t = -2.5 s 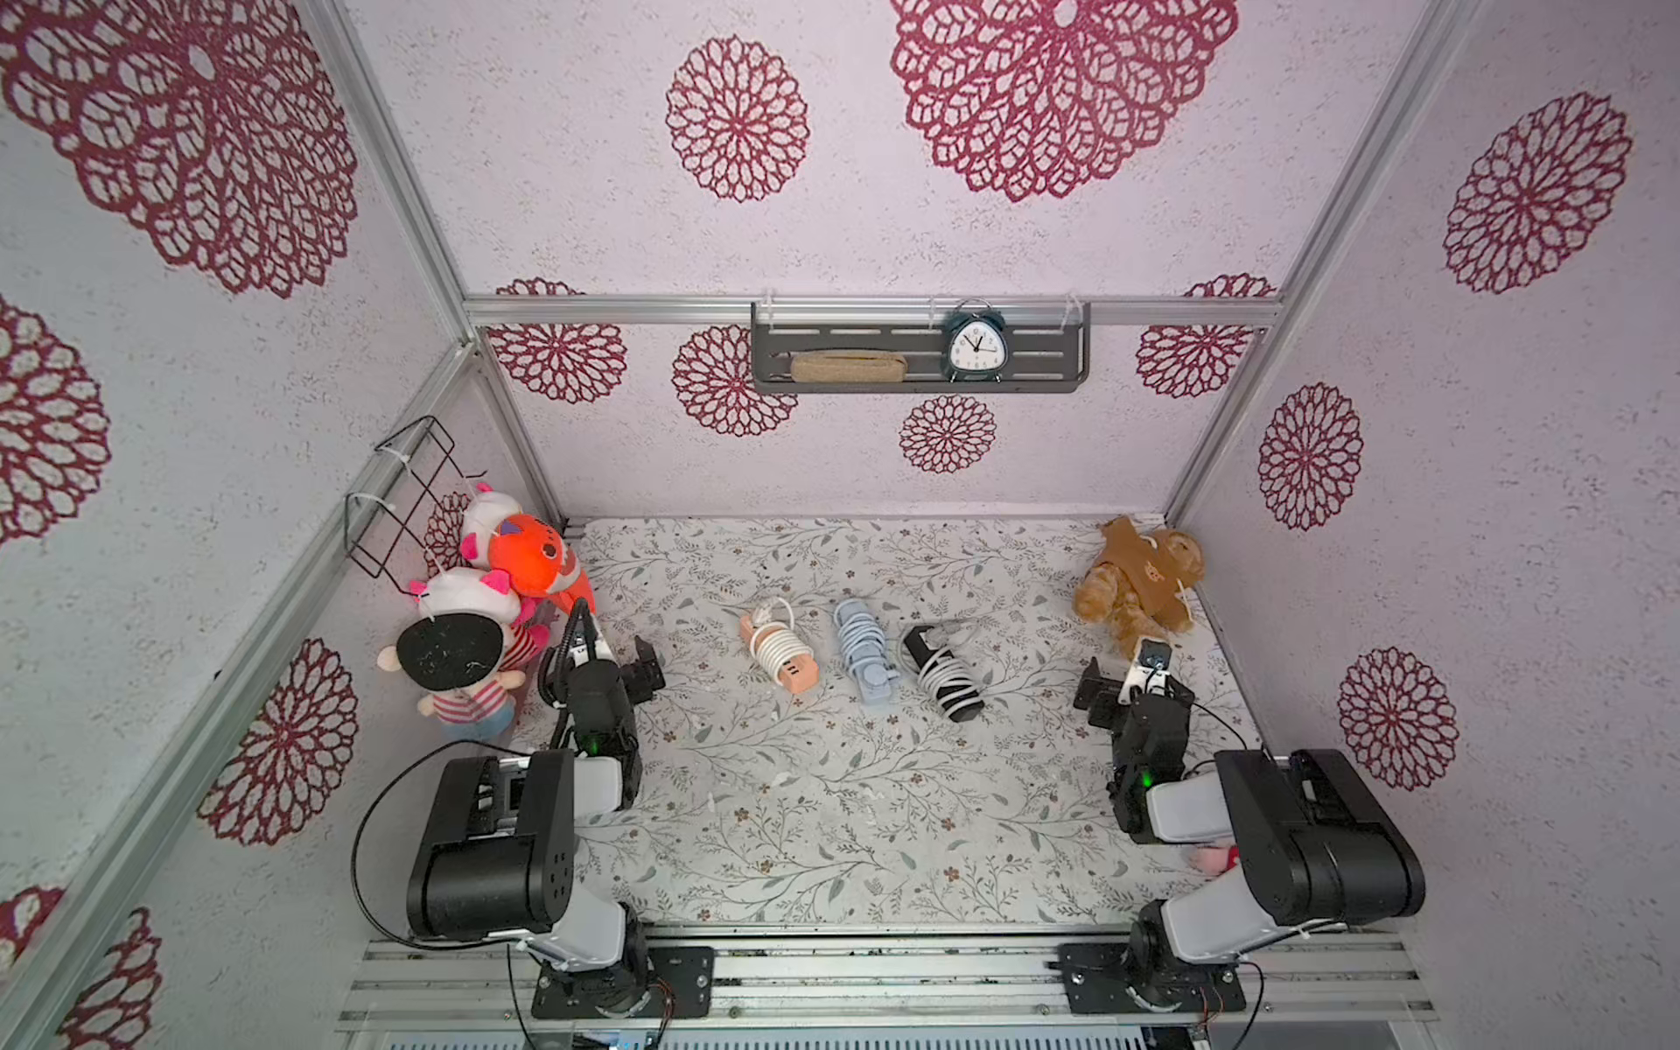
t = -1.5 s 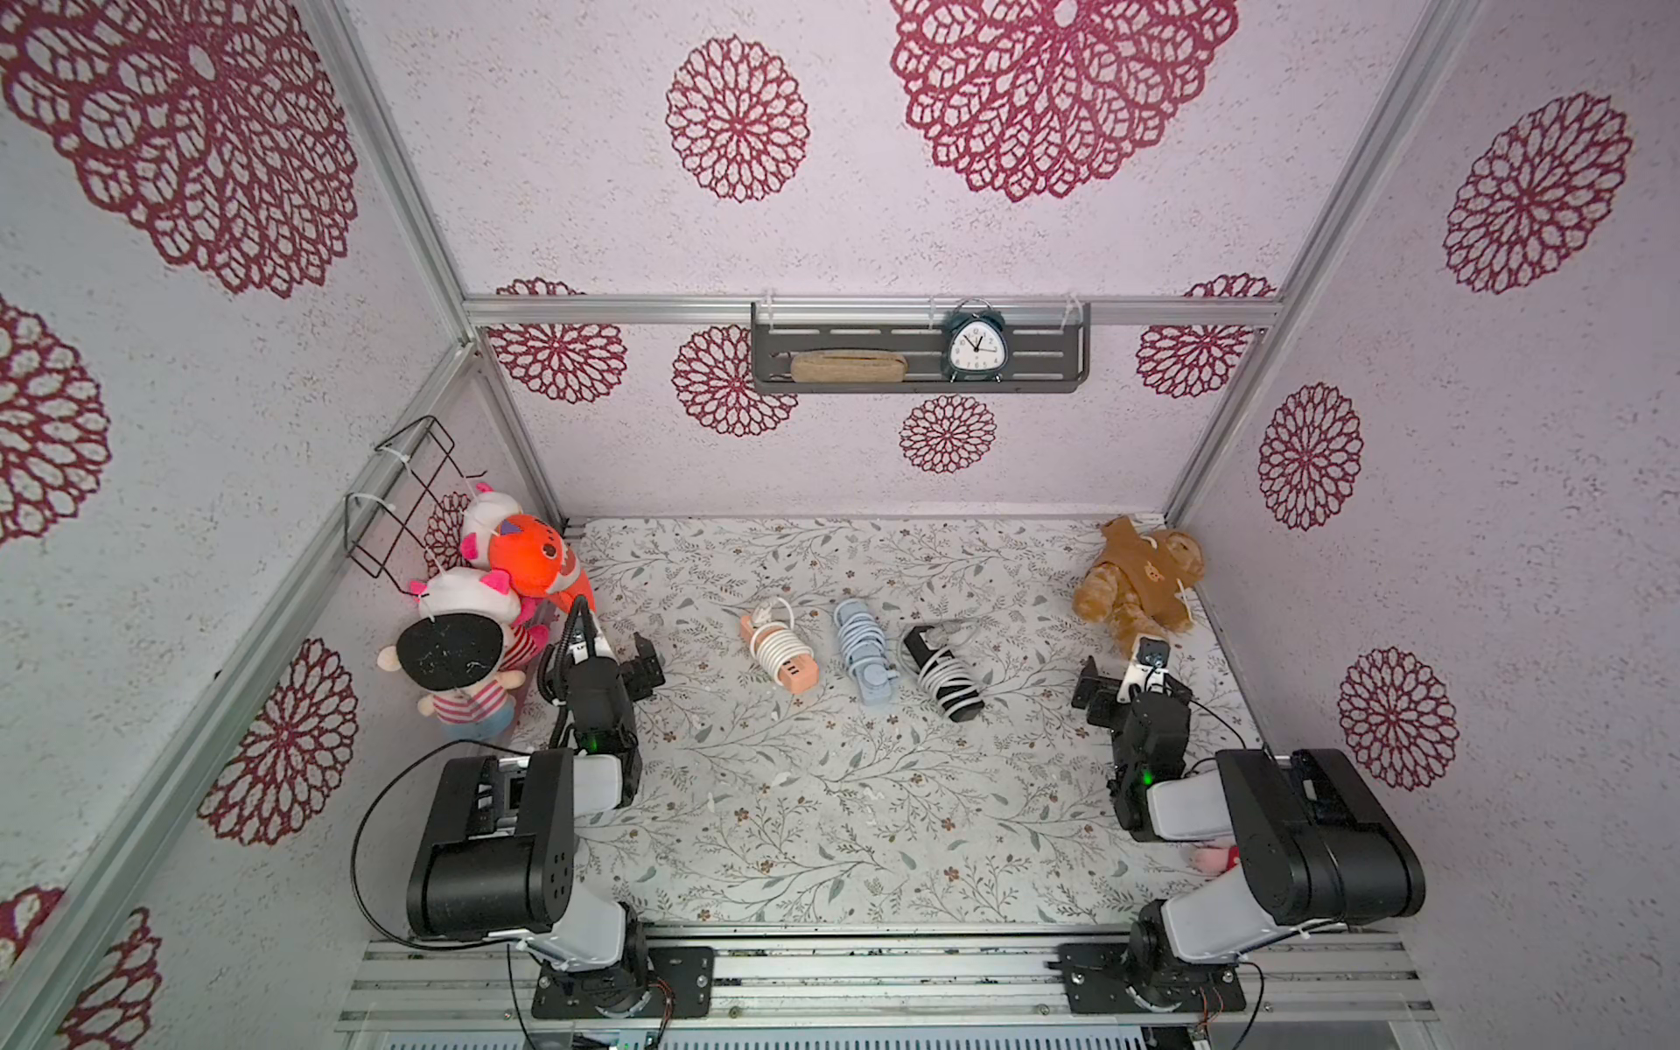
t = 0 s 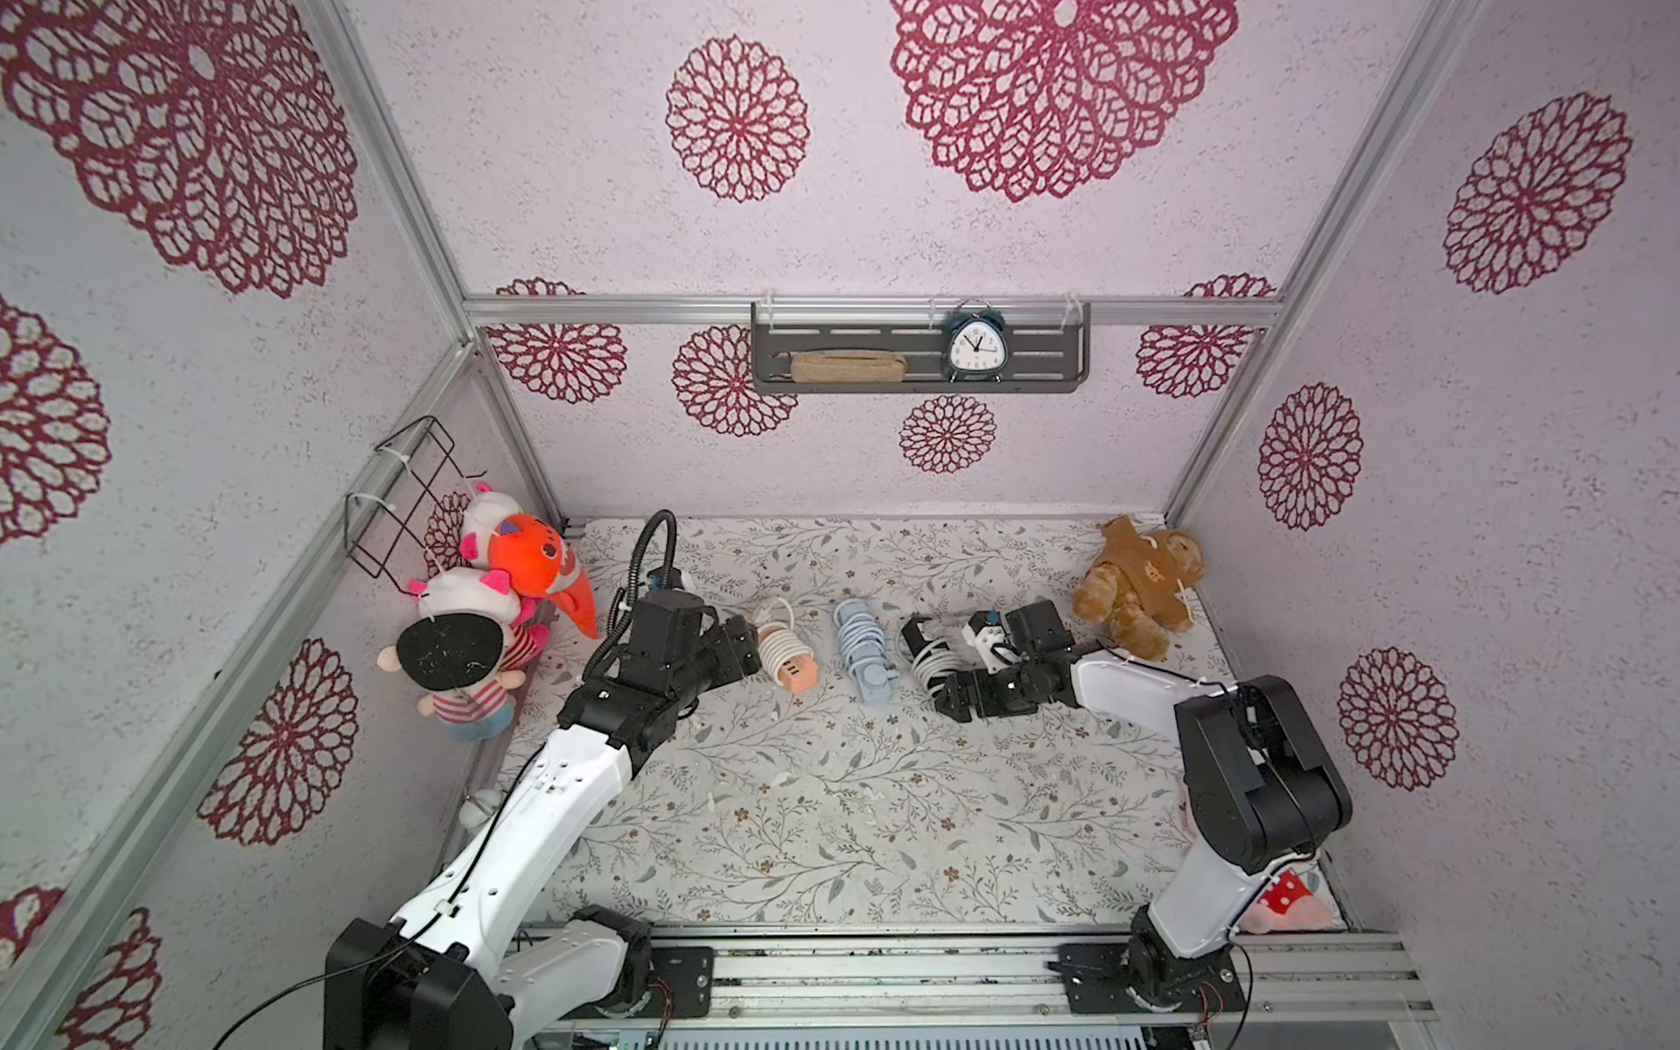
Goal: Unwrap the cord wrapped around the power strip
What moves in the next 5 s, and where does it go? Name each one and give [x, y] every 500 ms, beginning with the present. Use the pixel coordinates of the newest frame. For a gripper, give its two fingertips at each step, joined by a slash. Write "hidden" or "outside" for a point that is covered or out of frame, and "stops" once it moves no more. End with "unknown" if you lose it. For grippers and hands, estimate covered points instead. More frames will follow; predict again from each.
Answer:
black power strip: [937, 667] [936, 663] [935, 659] [933, 647] [930, 635] [924, 633] [916, 634] [892, 640] [885, 640] [885, 656] [879, 656]
white power cord: [942, 675] [941, 672] [940, 670] [937, 654] [933, 641] [930, 643] [924, 645] [898, 657] [890, 656] [882, 675] [874, 672]
robot's left gripper: [705, 652]/[756, 634] [720, 656]/[770, 636] [740, 656]/[788, 637] [813, 647]/[861, 623] [880, 649]/[919, 619] [904, 645]/[933, 620] [909, 638]/[929, 620] [873, 646]/[894, 632] [877, 635]/[897, 630] [877, 651]/[896, 647] [876, 650]/[895, 646]
robot's right gripper: [937, 707]/[983, 703] [926, 690]/[969, 686] [928, 692]/[965, 688] [933, 665]/[969, 659] [923, 670]/[957, 658] [917, 671]/[950, 658] [917, 669]/[951, 657] [935, 656]/[977, 634] [954, 635]/[977, 611] [923, 637]/[941, 613] [916, 639]/[921, 631]

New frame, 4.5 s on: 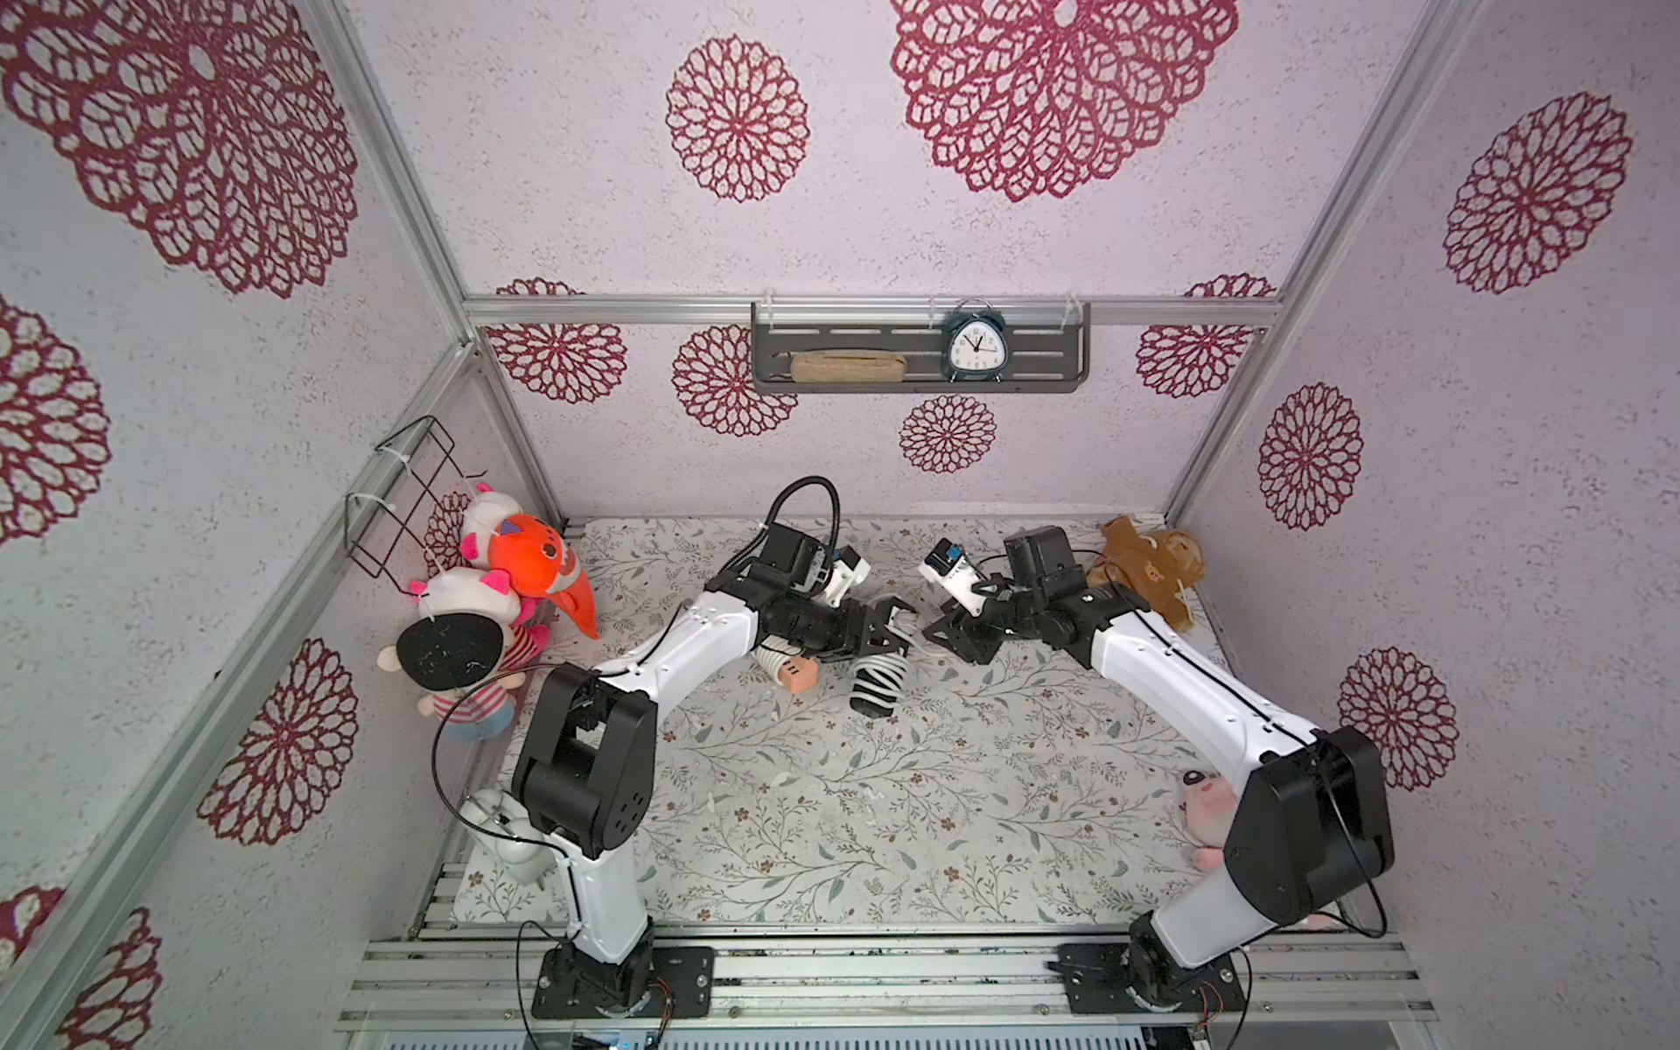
black power strip: [885, 656] [879, 656] [878, 654] [881, 652] [848, 659] [832, 649] [854, 646] [869, 653] [875, 665] [879, 653] [882, 625]
white power cord: [882, 675] [874, 672] [872, 670] [875, 665] [856, 666] [844, 658] [860, 656] [870, 661] [873, 669] [876, 660] [879, 640]
robot's left gripper: [877, 651]/[896, 647] [876, 650]/[895, 646] [867, 643]/[887, 637] [871, 642]/[890, 637] [828, 658]/[848, 648] [816, 645]/[837, 635] [846, 631]/[868, 626] [875, 657]/[894, 660] [872, 654]/[889, 658] [870, 636]/[888, 636] [870, 610]/[886, 602]
robot's right gripper: [923, 637]/[941, 613] [916, 639]/[921, 631] [914, 636]/[920, 628] [923, 636]/[928, 630] [936, 597]/[943, 589] [936, 606]/[944, 601] [932, 603]/[940, 601] [929, 512]/[938, 511] [946, 587]/[955, 587] [940, 601]/[977, 603] [936, 622]/[952, 627]

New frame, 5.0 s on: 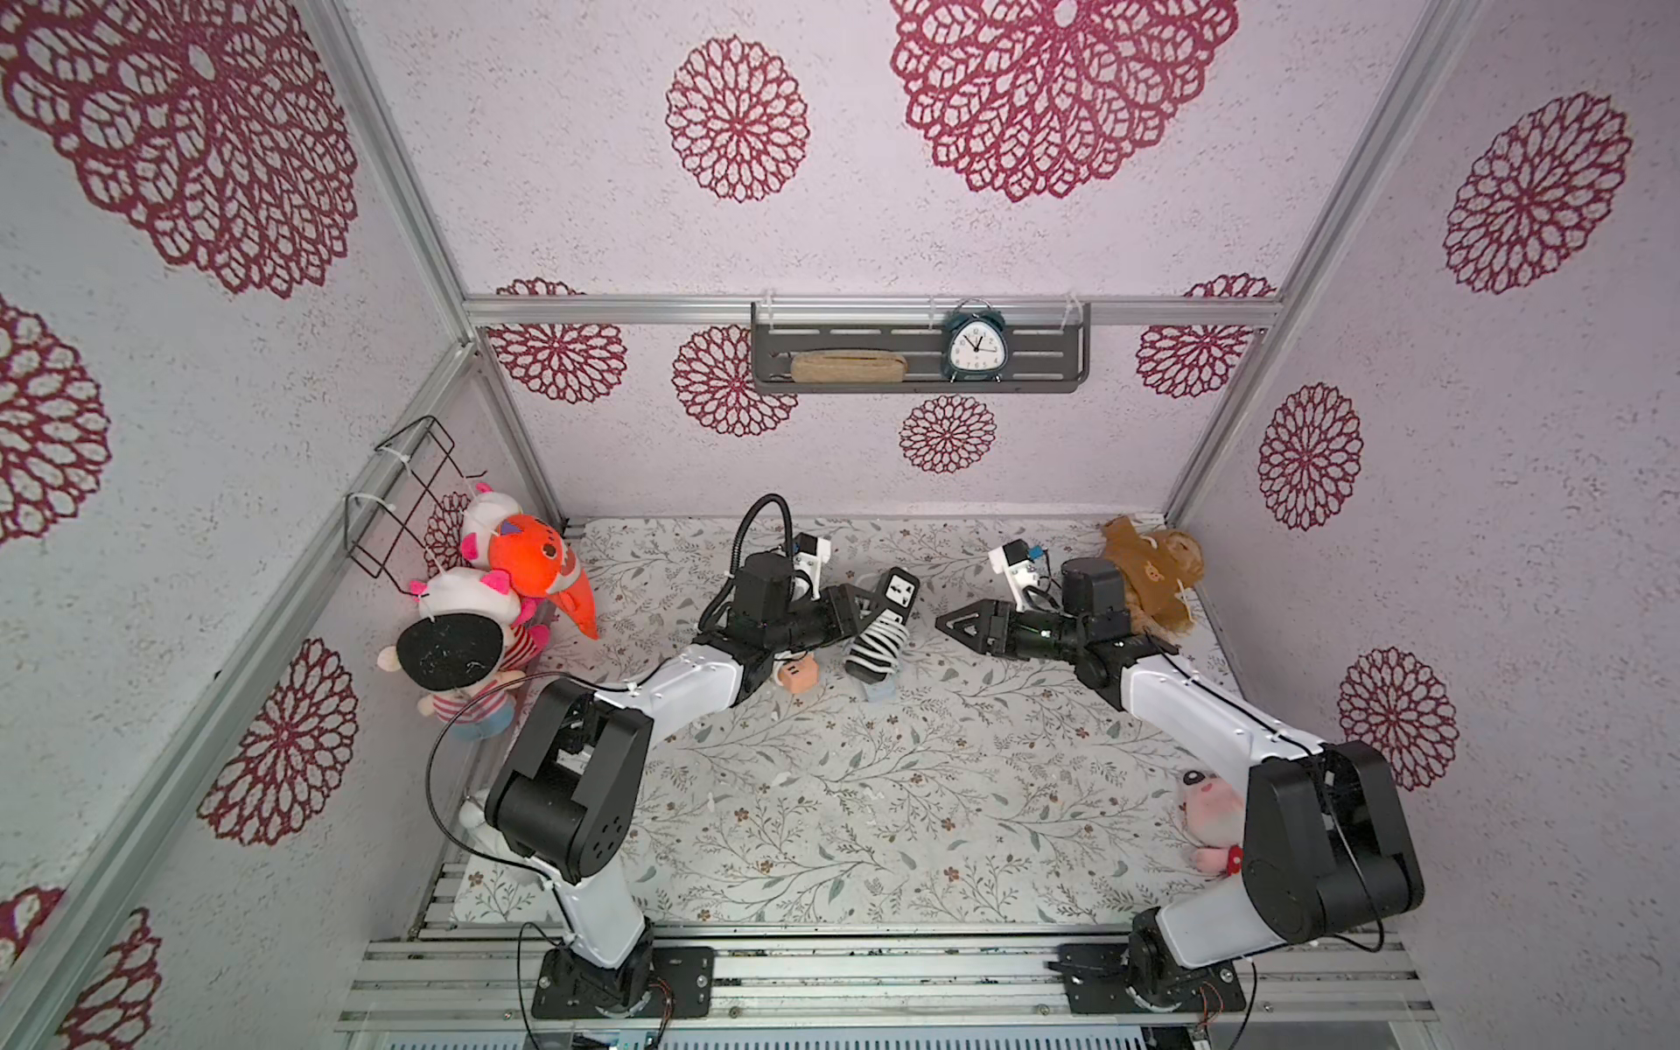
black power strip: [882, 625] [891, 601] [896, 593] [892, 591] [895, 583] [882, 601] [878, 593] [874, 586] [871, 584] [861, 570] [854, 556]
white power cord: [879, 640] [890, 619] [897, 611] [895, 609] [895, 601] [887, 619] [883, 614] [880, 607] [877, 603] [869, 587] [863, 577]
robot's left gripper: [870, 610]/[886, 602] [872, 585]/[884, 574] [884, 582]/[893, 568] [875, 593]/[898, 564] [801, 571]/[837, 545] [832, 574]/[856, 551] [856, 568]/[870, 552] [862, 563]/[870, 552] [851, 566]/[856, 557] [832, 562]/[836, 547] [824, 542]/[828, 525]
robot's right gripper: [936, 622]/[952, 627] [903, 614]/[923, 622] [892, 621]/[907, 628] [893, 623]/[907, 628] [901, 614]/[913, 617] [898, 628]/[907, 631] [891, 622]/[898, 624] [886, 618]/[892, 622] [907, 591]/[922, 595] [938, 618]/[961, 608] [885, 603]/[911, 583]

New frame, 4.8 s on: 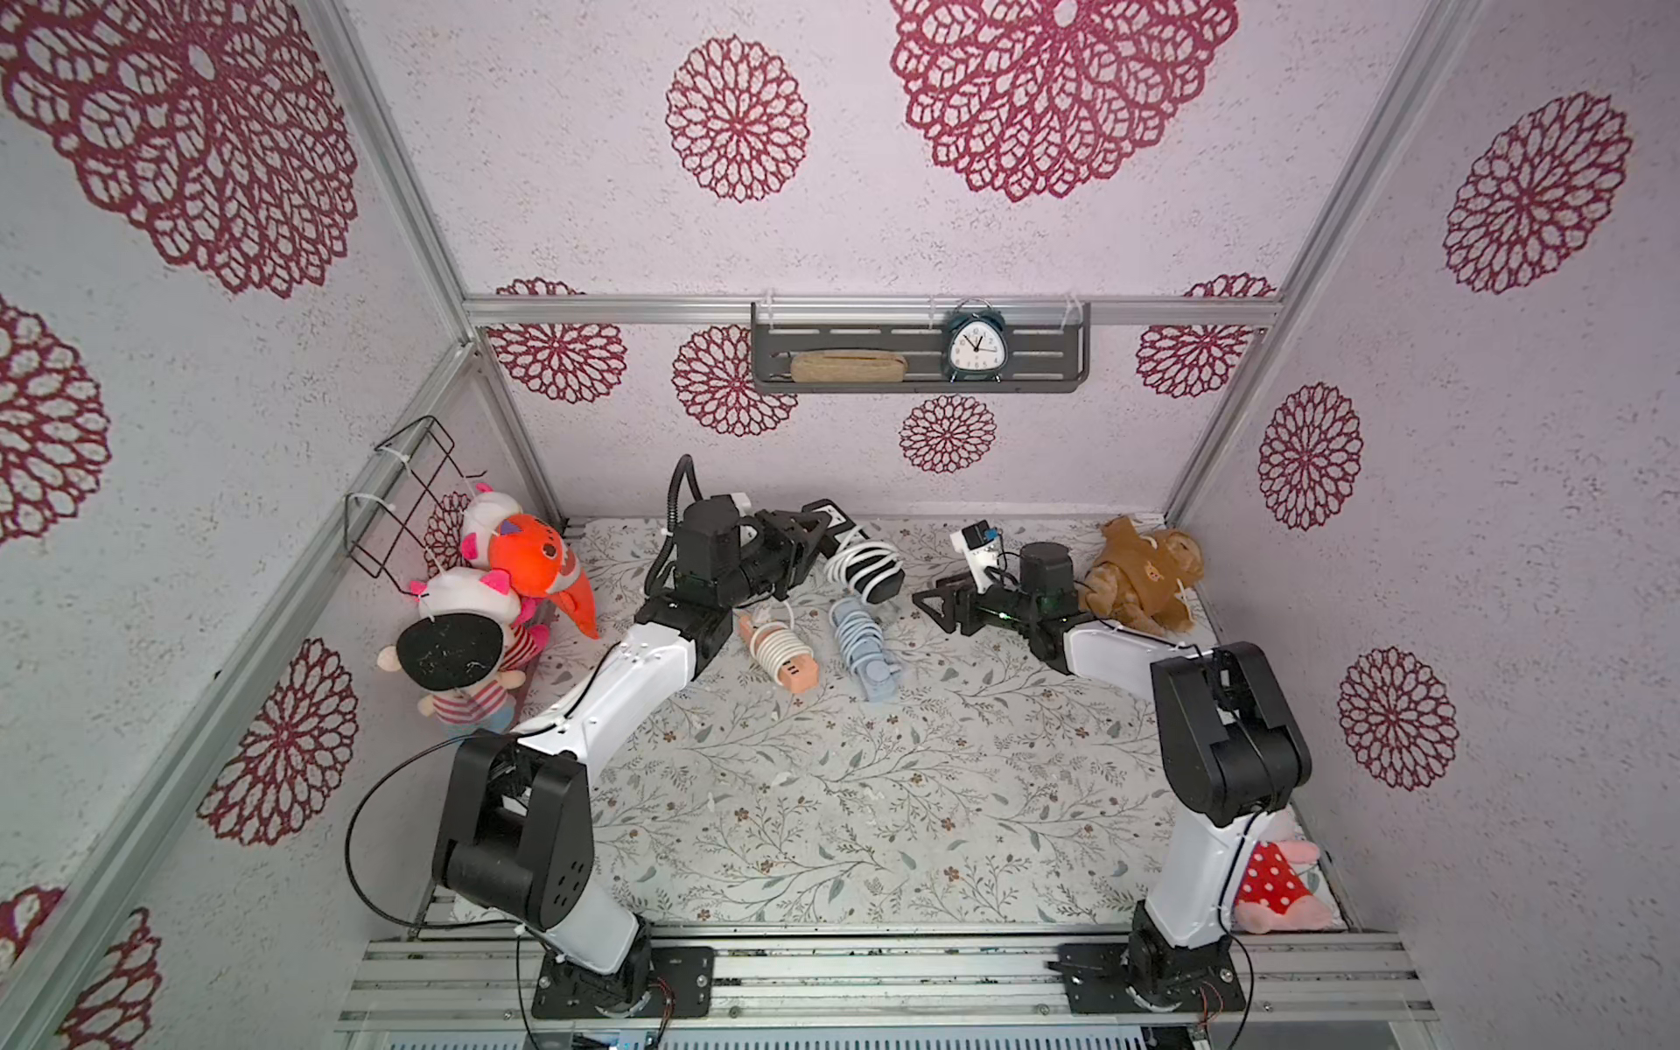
black power strip: [853, 551] [856, 564] [851, 562] [852, 566] [845, 575] [841, 580] [840, 551] [821, 560] [812, 581] [805, 585] [778, 576]
white power cord: [861, 570] [866, 588] [861, 585] [861, 587] [861, 596] [874, 594] [885, 593] [879, 600] [874, 592] [877, 589] [882, 607]
robot's left gripper: [825, 536]/[829, 520] [822, 546]/[826, 529] [820, 549]/[825, 531] [822, 548]/[826, 532] [815, 565]/[819, 549] [807, 566]/[811, 550] [806, 539]/[809, 522] [794, 551]/[796, 535] [781, 594]/[785, 578] [775, 573]/[781, 558] [743, 568]/[747, 552]
robot's right gripper: [911, 599]/[934, 585] [873, 615]/[895, 594] [892, 613]/[911, 601] [869, 606]/[879, 600] [887, 598]/[889, 597] [920, 565]/[922, 565] [932, 642]/[934, 641] [935, 646]/[937, 645] [955, 566]/[958, 565] [984, 581]/[987, 581] [1004, 669]/[1007, 669]

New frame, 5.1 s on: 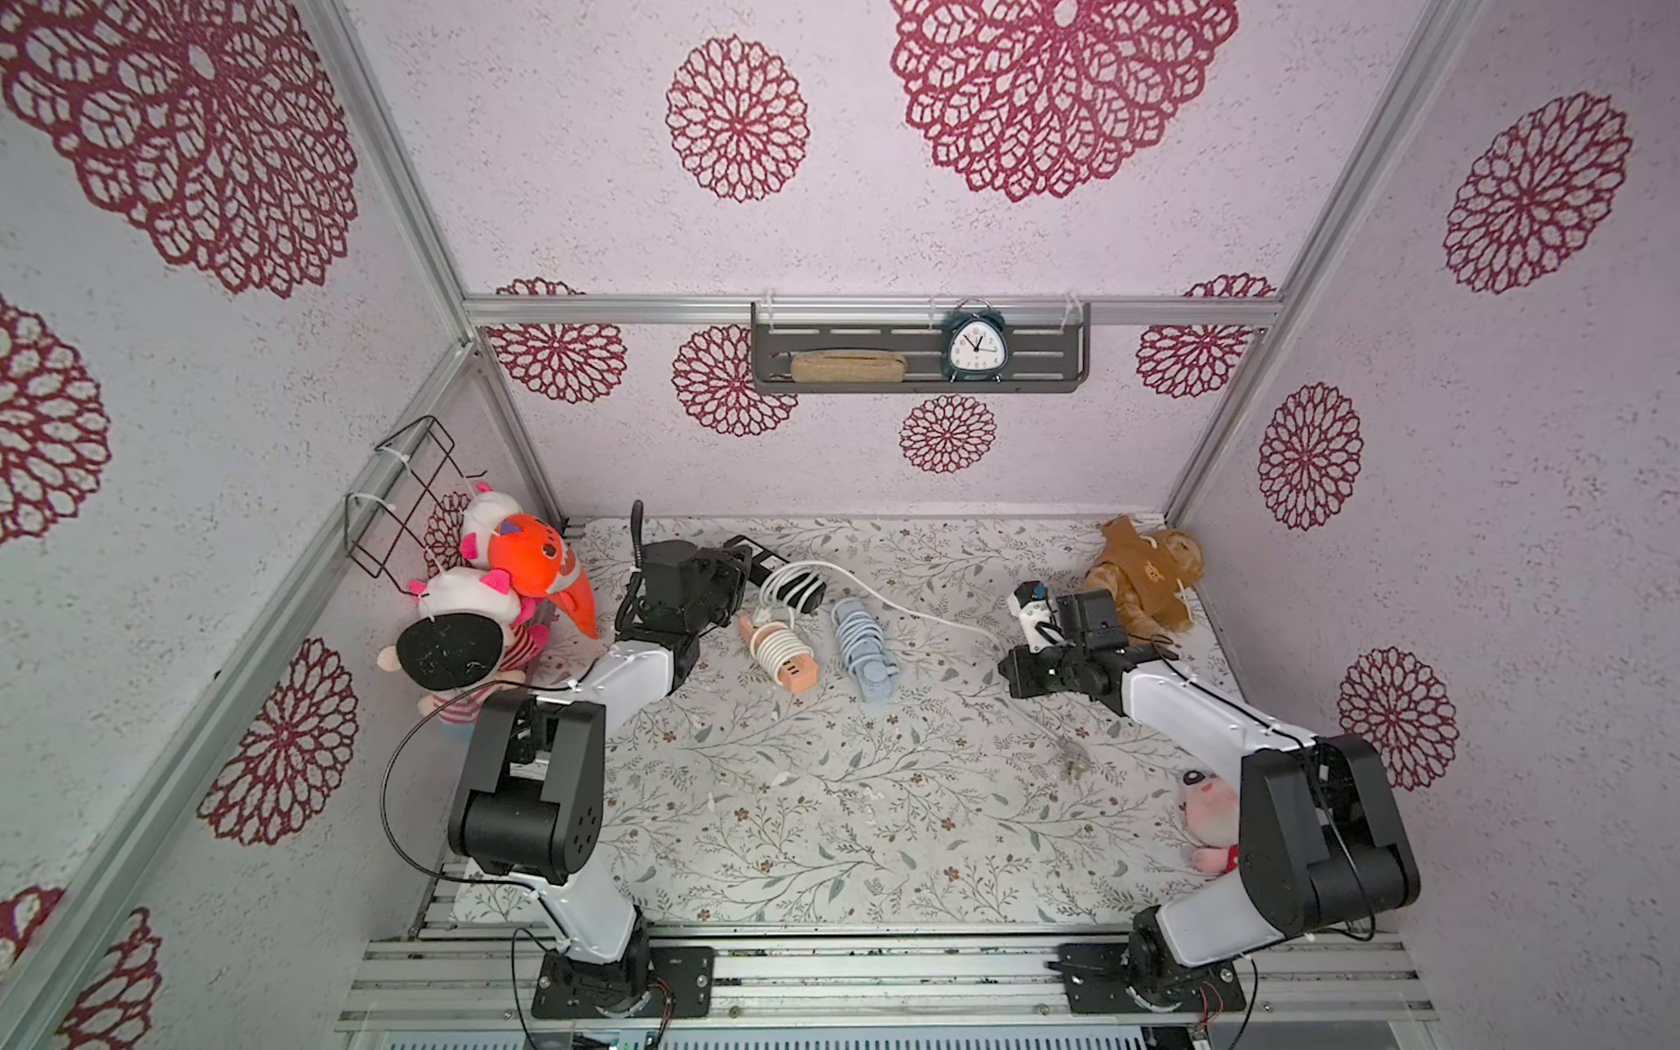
white power cord: [882, 609] [870, 632] [872, 640] [876, 642] [890, 638] [896, 641] [901, 643] [906, 638] [907, 632] [894, 618] [895, 626]
robot's left gripper: [743, 567]/[746, 551] [758, 564]/[763, 548] [771, 567]/[777, 551] [774, 570]/[779, 554] [782, 538]/[785, 522] [742, 582]/[741, 566] [738, 580]/[737, 564] [768, 539]/[771, 523] [784, 548]/[789, 533] [783, 565]/[788, 551] [779, 552]/[782, 537]
robot's right gripper: [1001, 669]/[1005, 669] [943, 613]/[970, 600] [857, 627]/[880, 616] [869, 607]/[872, 606] [874, 682]/[876, 680] [928, 633]/[931, 632] [945, 651]/[948, 650] [921, 622]/[943, 607] [865, 611]/[882, 597] [856, 587]/[858, 586] [867, 610]/[869, 608]

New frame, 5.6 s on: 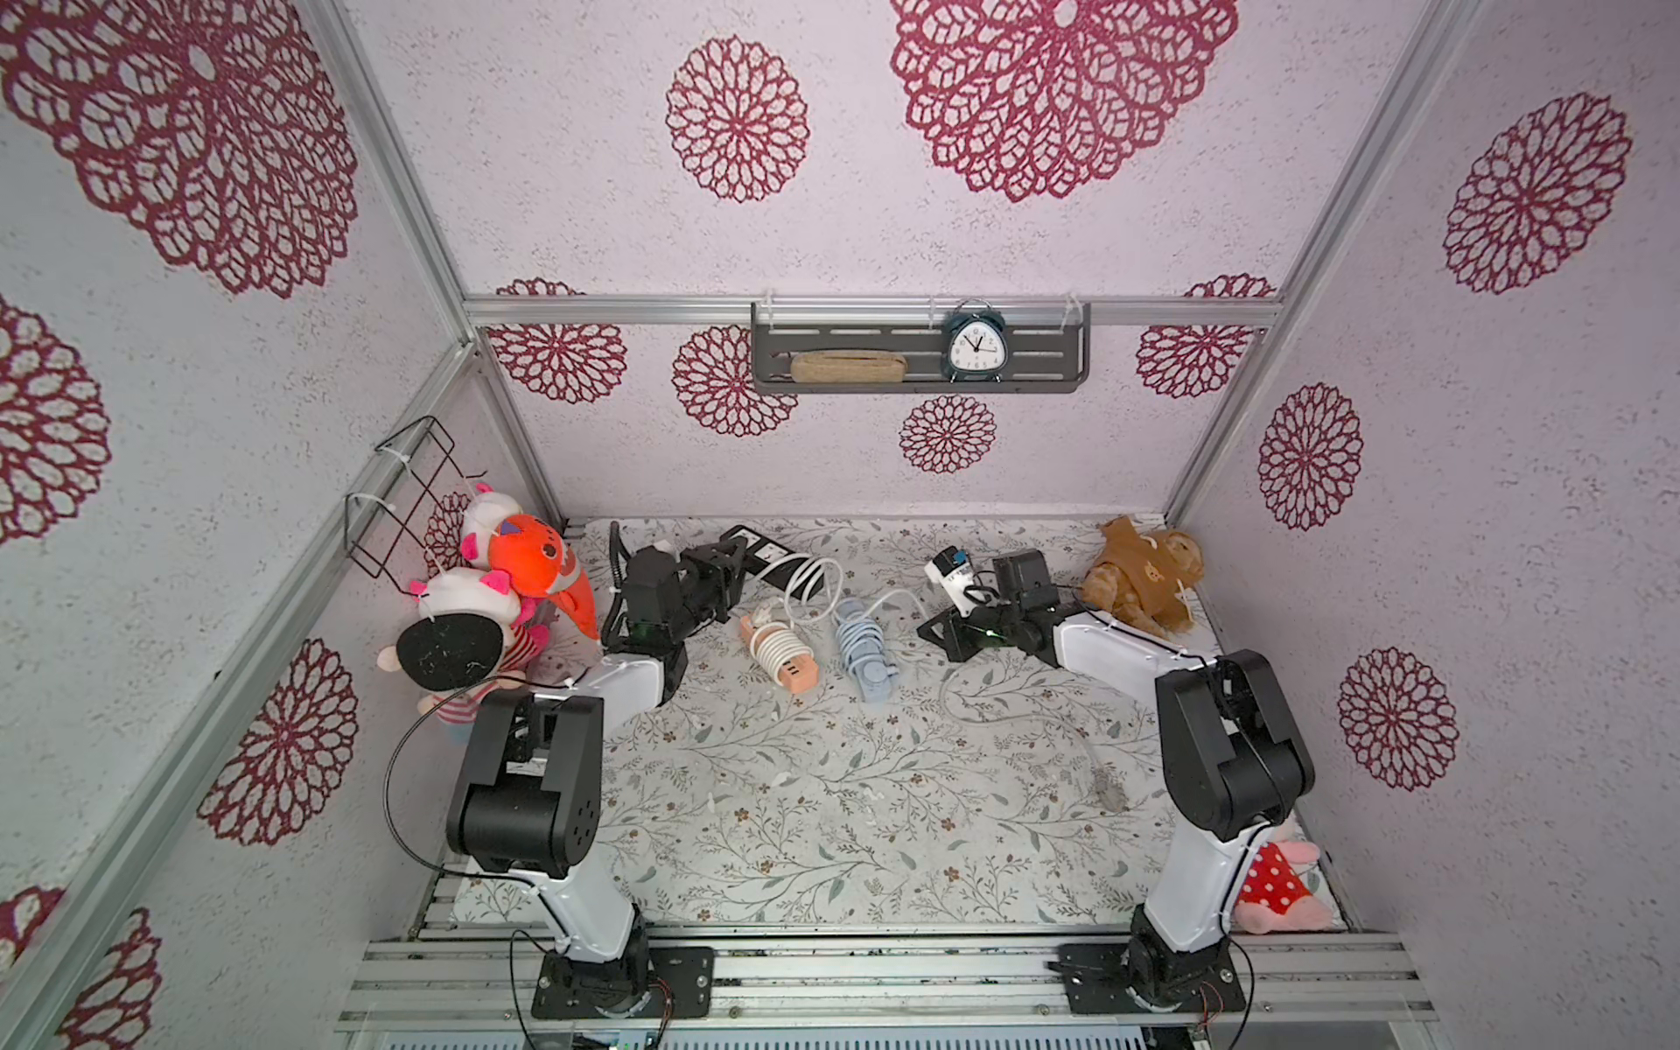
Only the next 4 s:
black power strip: [769, 562] [759, 556] [772, 546] [782, 536] [785, 528] [789, 526] [789, 520] [785, 507] [782, 496]
robot's left gripper: [745, 557]/[744, 542] [733, 554]/[730, 539] [748, 541]/[746, 526] [757, 530]/[757, 514] [760, 518]/[759, 503] [763, 517]/[762, 502] [763, 515]/[762, 499] [767, 513]/[766, 498] [741, 470]/[739, 454]
robot's right gripper: [919, 633]/[922, 631] [955, 657]/[958, 656] [950, 655]/[978, 640] [913, 640]/[940, 618] [897, 643]/[921, 632] [873, 636]/[885, 636] [860, 615]/[879, 617] [862, 611]/[867, 611] [882, 601]/[886, 601]

